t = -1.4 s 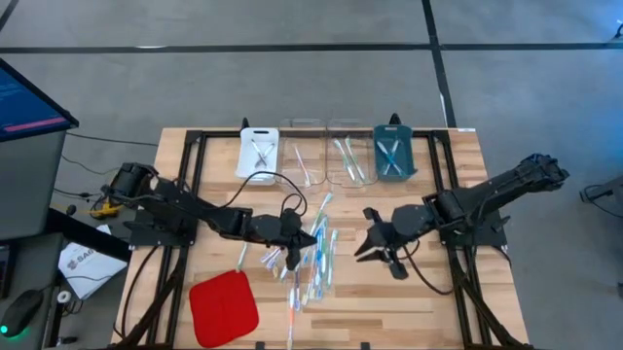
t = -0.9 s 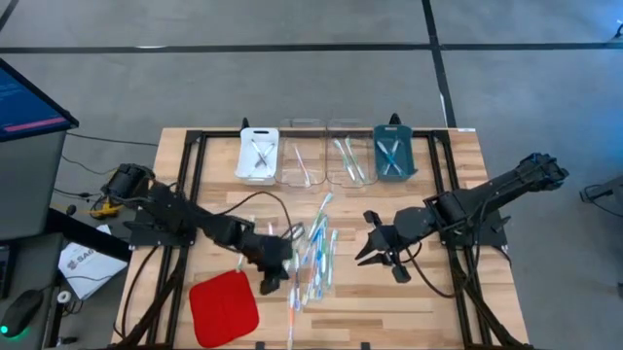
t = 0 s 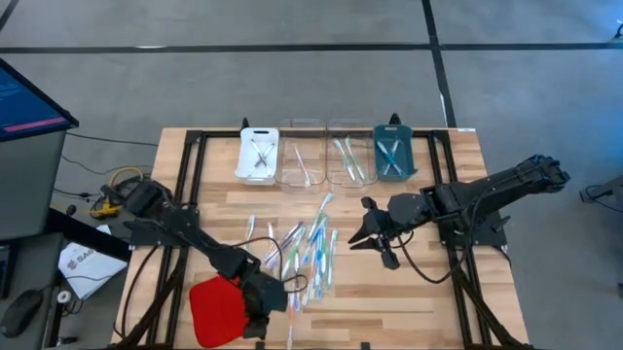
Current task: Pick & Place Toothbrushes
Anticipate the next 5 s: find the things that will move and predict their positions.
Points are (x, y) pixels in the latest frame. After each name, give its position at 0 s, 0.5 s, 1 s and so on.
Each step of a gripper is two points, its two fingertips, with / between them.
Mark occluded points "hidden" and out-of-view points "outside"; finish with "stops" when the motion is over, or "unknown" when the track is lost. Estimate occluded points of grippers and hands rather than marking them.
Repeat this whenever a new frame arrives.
robot's left gripper: (262, 340)/(262, 340) (269, 337)/(269, 337) (291, 311)/(291, 311) (290, 313)/(287, 317) (303, 311)/(293, 322) (299, 305)/(287, 313) (304, 310)/(290, 316) (295, 310)/(280, 317) (300, 309)/(284, 315) (294, 316)/(278, 320) (294, 316)/(279, 319)
robot's right gripper: (350, 248)/(349, 243) (350, 248)/(349, 243) (350, 248)/(349, 243) (348, 241)/(347, 237) (347, 239)/(346, 234) (347, 239)/(346, 234) (346, 237)/(345, 232) (346, 236)/(345, 231) stops

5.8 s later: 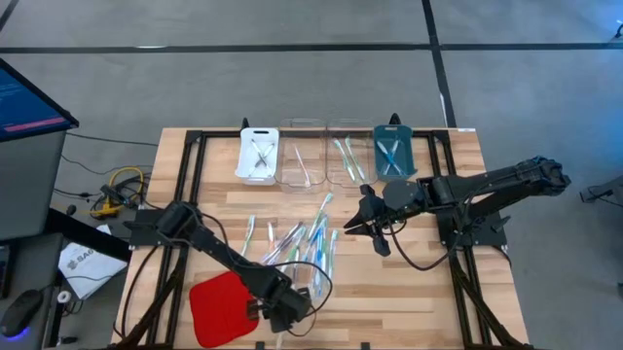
orange toothbrush: (285, 319) (288, 313) hidden hidden (305, 161) (304, 158) (303, 157) (303, 162) (306, 166) stops
robot's left gripper: (285, 314)/(277, 316) (282, 310)/(282, 310) (283, 293)/(283, 293) (301, 218)/(300, 218) (302, 149)/(301, 150) (302, 149)/(301, 149) (303, 152)/(303, 152) (304, 162)/(304, 162) (305, 159)/(302, 162) (307, 144)/(303, 149) (313, 165)/(311, 173)
robot's right gripper: (345, 232)/(344, 228) (345, 232)/(344, 228) (345, 232)/(344, 228) (344, 232)/(344, 228) (346, 233)/(345, 228) (344, 225)/(344, 221) (343, 211)/(343, 207) stops

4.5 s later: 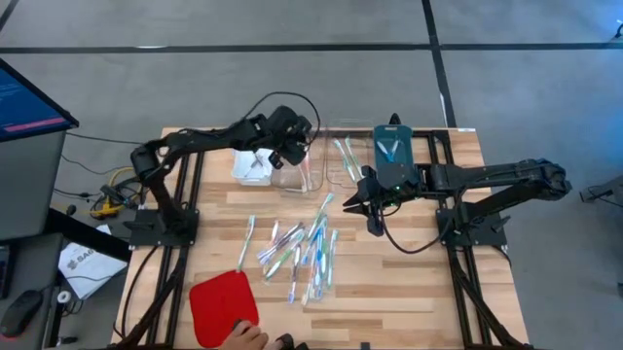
robot's left gripper: (307, 144)/(303, 149) (313, 165)/(311, 173) (316, 237)/(311, 244) (296, 272)/(287, 276) (312, 230)/(306, 237) (297, 257)/(290, 264) (273, 268)/(264, 274) (201, 248)/(193, 255) (179, 246)/(170, 252) stops
robot's right gripper: (343, 210)/(343, 205) (343, 211)/(343, 207) (346, 224)/(345, 220) (344, 224)/(343, 219) (344, 224)/(343, 219) (344, 224)/(343, 219) (336, 220)/(335, 215) (312, 221)/(313, 217) (321, 254)/(324, 253) (317, 260)/(317, 260) (325, 261)/(325, 261)

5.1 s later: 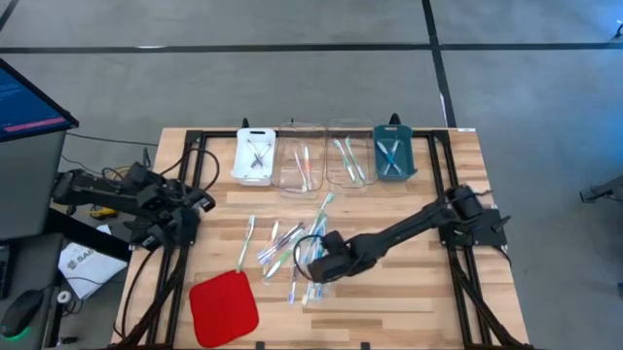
green toothbrush: (332, 259) (332, 259) (332, 259) (334, 261) (336, 264) (338, 265) (338, 265) (343, 262) (349, 259) (360, 237) (359, 176)
robot's right gripper: (327, 263)/(327, 263) (331, 260)/(332, 260) (329, 255)/(334, 253) (328, 257)/(334, 254) (330, 260)/(336, 256) (336, 257)/(345, 252) (338, 260)/(347, 255) (341, 261)/(348, 258) (346, 260)/(346, 259) (349, 246)/(350, 246) (355, 164)/(355, 164)

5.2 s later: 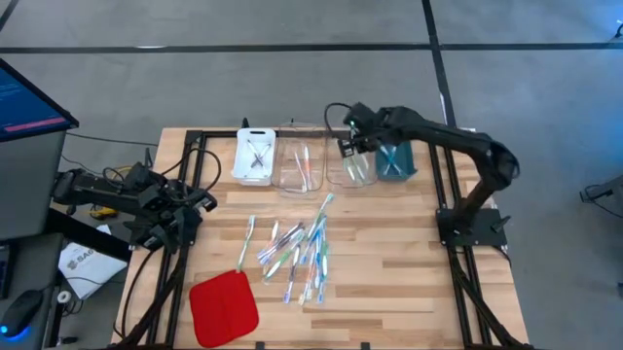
green toothbrush: (354, 150) (348, 157) stops
robot's left gripper: (184, 246)/(175, 253) (184, 247)/(175, 253) (184, 247)/(175, 253) (185, 247)/(176, 253) (185, 246)/(176, 253) (185, 246)/(176, 253) (185, 246)/(176, 253) (185, 246)/(176, 253) (185, 246)/(176, 253) (205, 244)/(196, 251) (225, 247)/(215, 253)
robot's right gripper: (358, 145)/(359, 145) (351, 156)/(352, 156) (348, 148)/(357, 145) (336, 147)/(346, 141) (324, 216)/(330, 205) (310, 261)/(316, 250) (318, 260)/(325, 252) (311, 258)/(317, 251) (309, 254)/(314, 248) (298, 262)/(300, 254) (321, 250)/(326, 245)

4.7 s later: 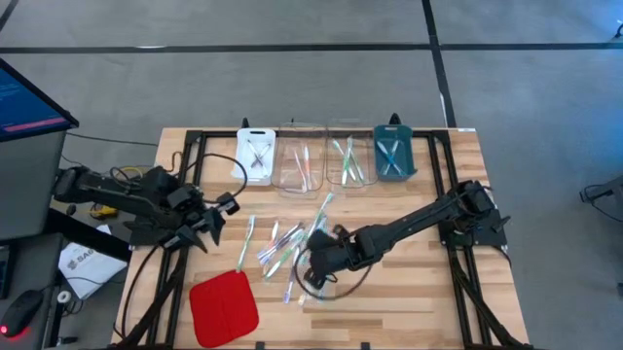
blue toothbrush: (320, 275) (320, 275) (320, 275) (321, 276) (322, 277) (325, 279) stops
robot's left gripper: (217, 246)/(207, 252) (222, 250)/(212, 256) (209, 256)/(199, 261) stops
robot's right gripper: (308, 258)/(312, 252) (305, 257)/(310, 250) (324, 261)/(329, 255) (322, 258)/(328, 252) (321, 255)/(330, 247) (324, 258)/(332, 251) (326, 257)/(331, 252) (326, 260)/(334, 252) (327, 259)/(335, 251) (324, 257)/(333, 248) (323, 254)/(332, 246)

